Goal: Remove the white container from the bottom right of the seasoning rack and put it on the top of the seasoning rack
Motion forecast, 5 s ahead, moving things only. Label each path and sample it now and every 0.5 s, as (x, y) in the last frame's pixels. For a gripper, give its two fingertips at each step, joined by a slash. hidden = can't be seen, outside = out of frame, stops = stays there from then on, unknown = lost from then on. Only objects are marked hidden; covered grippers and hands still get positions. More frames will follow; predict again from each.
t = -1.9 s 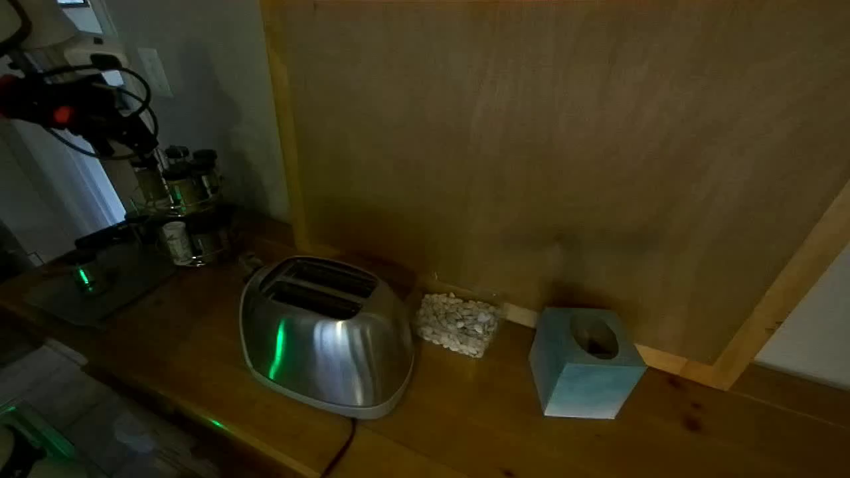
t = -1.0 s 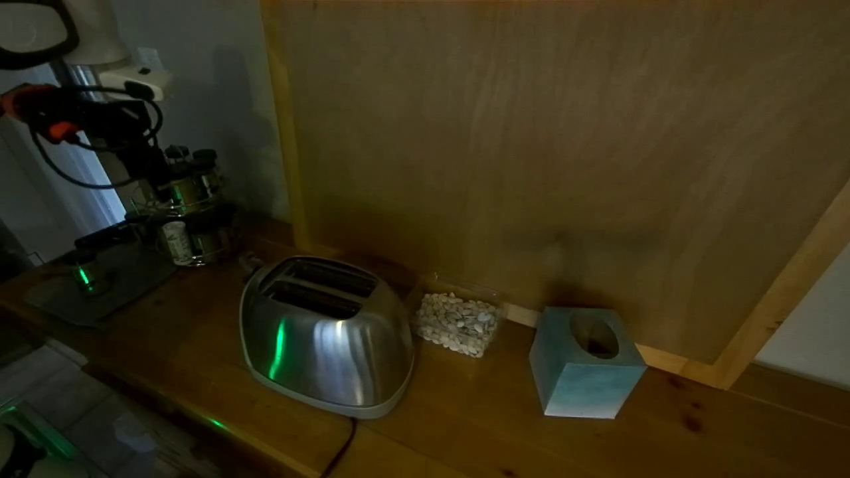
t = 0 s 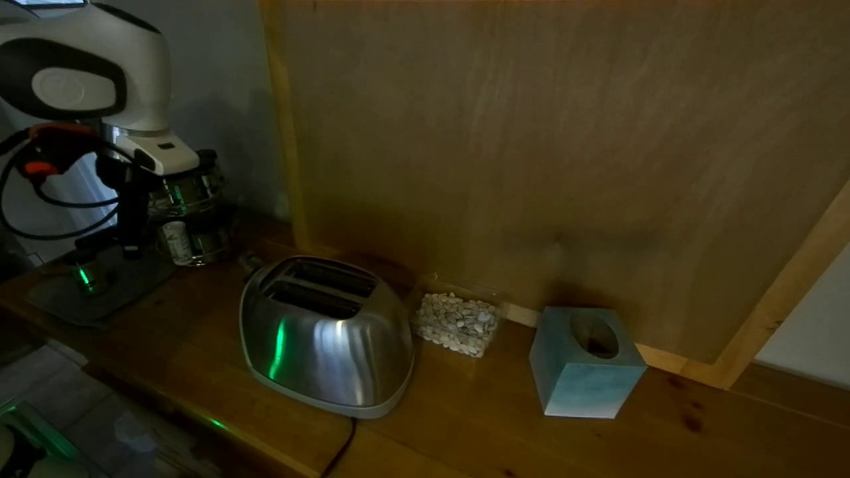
gripper: (133, 257)/(138, 229) (120, 268)/(134, 238) (108, 279)/(141, 250) (133, 263)/(173, 238) (158, 246)/(202, 229) (170, 246)/(215, 233) (179, 249)/(214, 239) (176, 243)/(220, 230) (175, 239)/(205, 231) (179, 240)/(200, 235) (191, 237)/(212, 231)

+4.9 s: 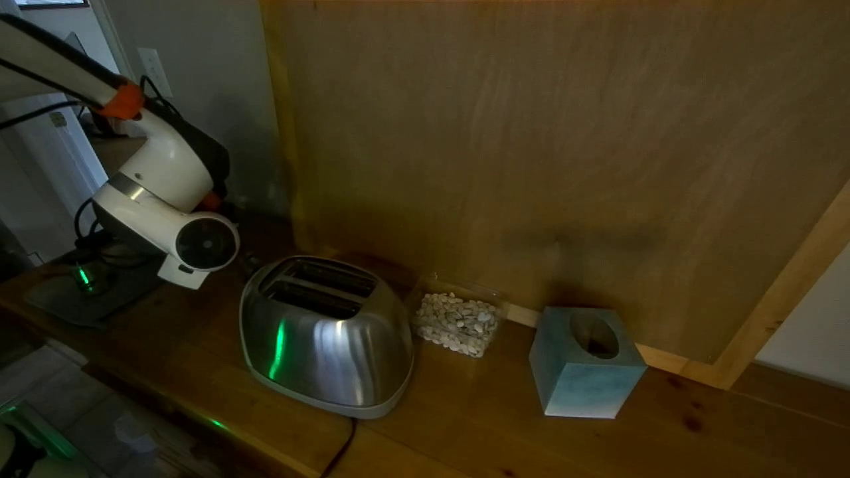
gripper: (189, 237)/(210, 232) (198, 231)/(219, 227) (202, 229)/(222, 226) (206, 222)/(226, 220) (210, 218)/(230, 215) (213, 218)/(233, 215) (212, 217)/(232, 214) (213, 218)/(233, 215) (218, 218)/(238, 218) stops

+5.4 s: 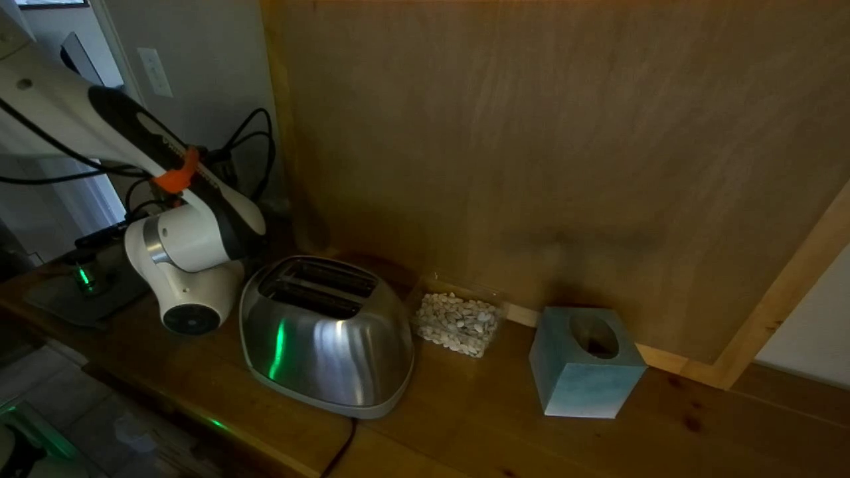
gripper: (229, 215)/(248, 219) (234, 212)/(253, 216) (238, 214)/(257, 217) (242, 212)/(261, 214) (239, 199)/(259, 200) (235, 197)/(255, 196) (224, 188)/(245, 185) (213, 171)/(234, 167) (194, 154)/(217, 148) (182, 157)/(206, 153) (182, 159)/(206, 156)

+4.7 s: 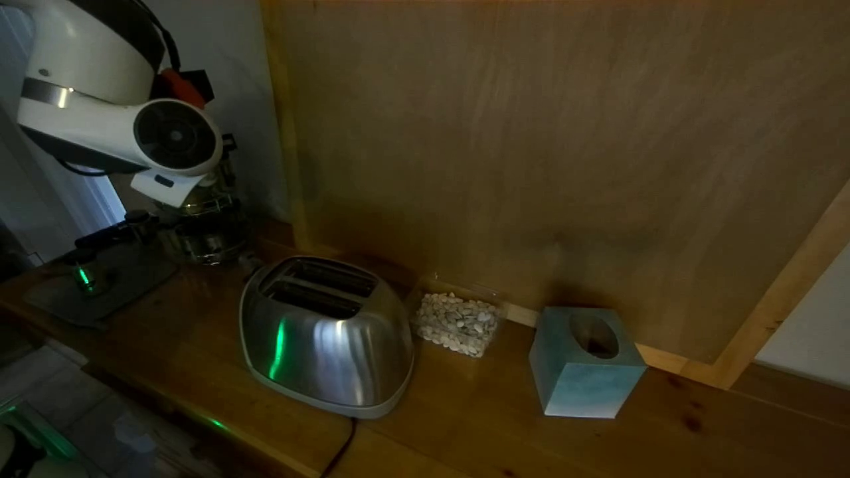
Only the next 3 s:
gripper: (180, 158)/(204, 154) (185, 161)/(208, 158) (200, 168)/(222, 165) (201, 171)/(223, 169) (191, 169)/(234, 163) (192, 156)/(237, 144) (184, 147)/(223, 122)

